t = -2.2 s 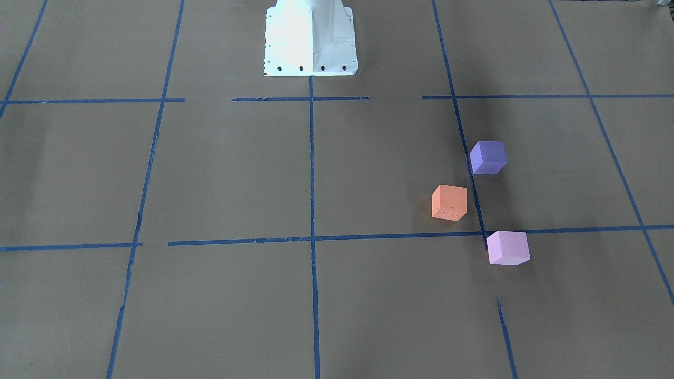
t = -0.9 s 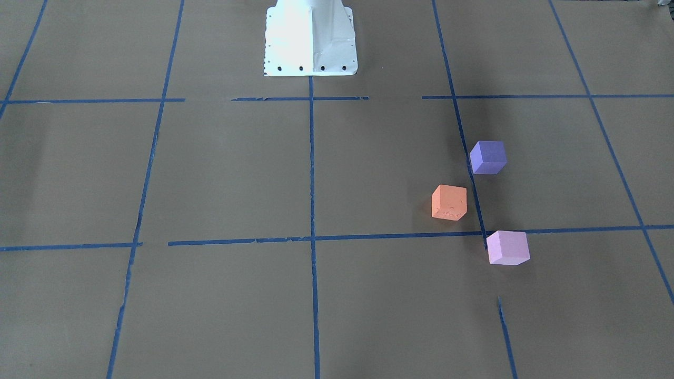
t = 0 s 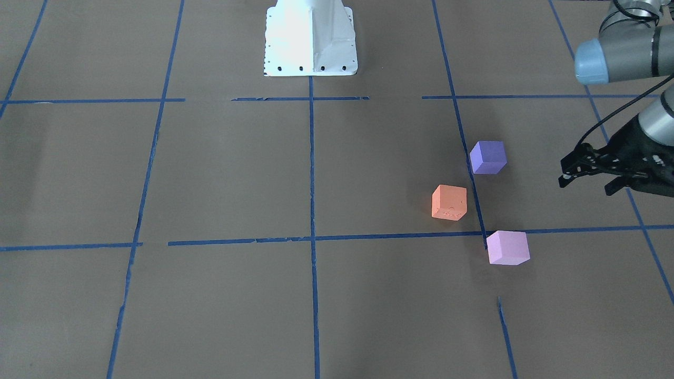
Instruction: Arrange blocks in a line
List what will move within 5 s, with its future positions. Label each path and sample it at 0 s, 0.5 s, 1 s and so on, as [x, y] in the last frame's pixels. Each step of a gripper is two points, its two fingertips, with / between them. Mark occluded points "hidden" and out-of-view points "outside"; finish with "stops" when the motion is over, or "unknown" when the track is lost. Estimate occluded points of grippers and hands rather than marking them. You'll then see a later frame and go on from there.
orange block: [450, 202] [450, 202] [450, 202] [450, 202] [450, 202] [450, 202] [451, 202] [461, 206] [472, 209] [487, 206] [502, 201]
robot's left gripper: [609, 192]/[565, 184] [508, 195]/[471, 182] [472, 199]/[437, 187] [471, 203]/[435, 195] [472, 204]/[436, 198] [465, 202]/[430, 196] [465, 204]/[431, 199] [456, 206]/[433, 202] [480, 210]/[457, 207] [526, 191]/[502, 189] [533, 192]/[510, 190]

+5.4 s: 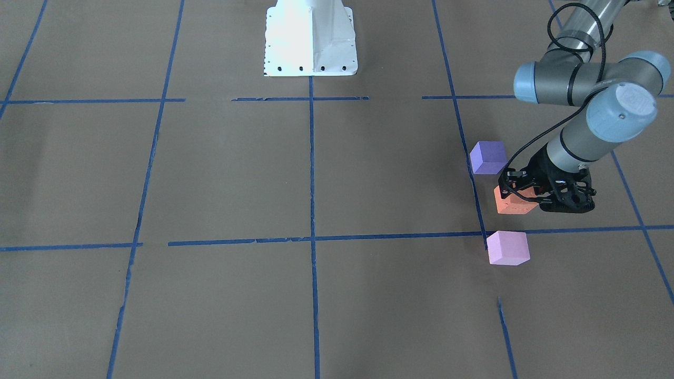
orange block: [514, 198] [510, 199] [506, 201] [503, 202] stops
robot's left gripper: [523, 197]/[501, 196] [518, 200]/[496, 198] [517, 203]/[495, 202] [512, 204]/[490, 202] [509, 205]/[488, 203] [508, 206]/[486, 203] [515, 205]/[482, 202] [515, 204]/[480, 201] [515, 202]/[479, 199] [522, 200]/[486, 198] [561, 193]/[522, 192]

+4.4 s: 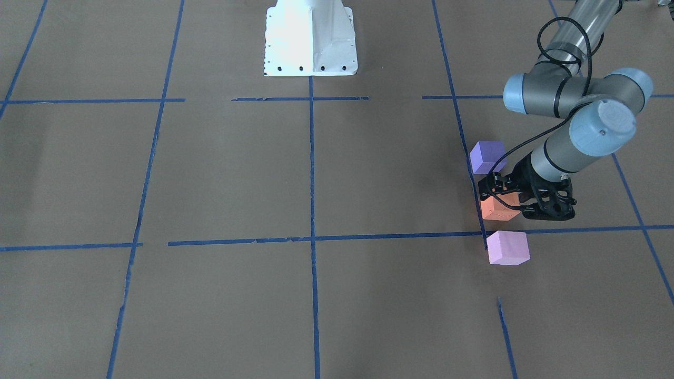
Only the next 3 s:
robot's left gripper: [520, 200]/[484, 198] [553, 194]/[515, 193] [645, 184]/[602, 180] outside outside outside outside

